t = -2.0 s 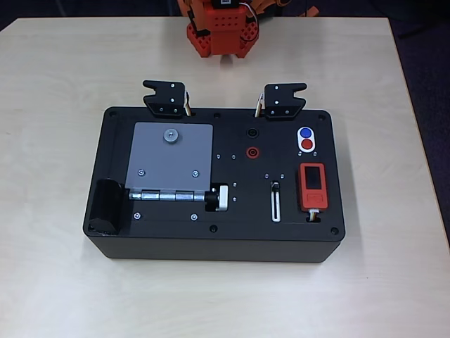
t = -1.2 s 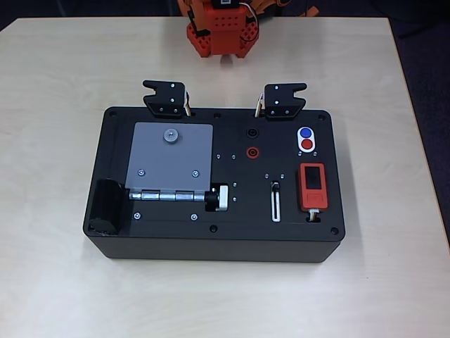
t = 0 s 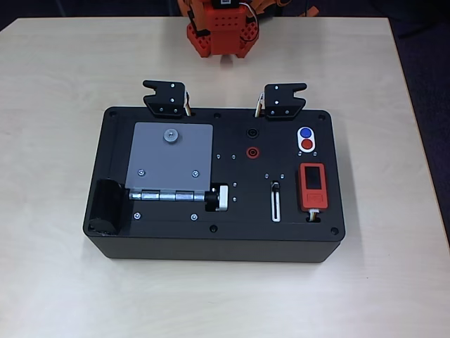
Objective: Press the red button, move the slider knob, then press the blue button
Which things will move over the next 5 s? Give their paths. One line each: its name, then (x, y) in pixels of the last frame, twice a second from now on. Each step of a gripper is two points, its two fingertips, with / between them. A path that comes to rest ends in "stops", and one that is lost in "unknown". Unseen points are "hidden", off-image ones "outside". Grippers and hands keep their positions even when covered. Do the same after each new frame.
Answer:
gripper: outside outside outside outside outside (326, 15)/(326, 15) (330, 62)/(330, 62) (340, 87)/(306, 99) (315, 99)/(247, 117) (301, 127)/(242, 145) (318, 124)/(228, 151)

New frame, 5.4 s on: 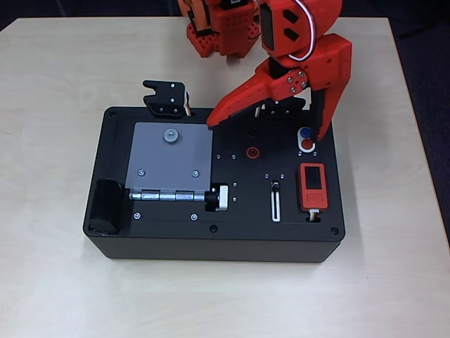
gripper: (316, 126)/(222, 151) (306, 131)/(214, 153) (309, 135)/(218, 156) (310, 131)/(221, 153) (310, 130)/(221, 152) (309, 132)/(221, 152) (306, 134)/(219, 153) (308, 130)/(218, 151) (287, 144)/(234, 154) (273, 165)/(268, 166) (287, 169)/(287, 169)

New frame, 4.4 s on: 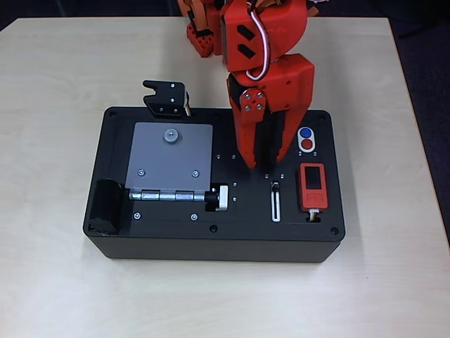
black slider knob: (276, 187) (276, 187) (276, 188) (276, 193) (276, 206) (276, 214) stops
gripper: (276, 160)/(265, 163) (285, 172)/(285, 172) (285, 170)/(285, 170) (283, 184)/(283, 184) (279, 200)/(279, 200) (279, 210)/(279, 210) (295, 186)/(292, 186) (314, 148)/(297, 152) (320, 115)/(223, 124) (308, 114)/(207, 123) (305, 114)/(205, 123)

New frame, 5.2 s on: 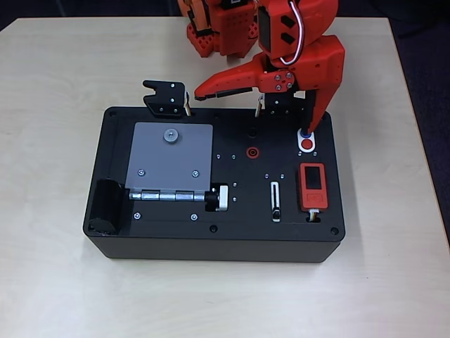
gripper: (307, 115)/(207, 124) (307, 117)/(208, 126) (311, 114)/(212, 125) (309, 116)/(211, 127) (309, 116)/(211, 128) (311, 116)/(213, 134) (311, 94)/(309, 95) (310, 58)/(310, 58) (264, 68)/(264, 68) (247, 74)/(247, 74) (244, 83)/(244, 83)

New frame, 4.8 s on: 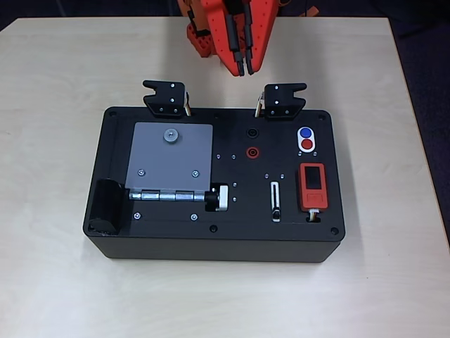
gripper: (248, 79)/(248, 79) (238, 83)/(238, 83) (227, 41)/(227, 41) outside outside outside stops

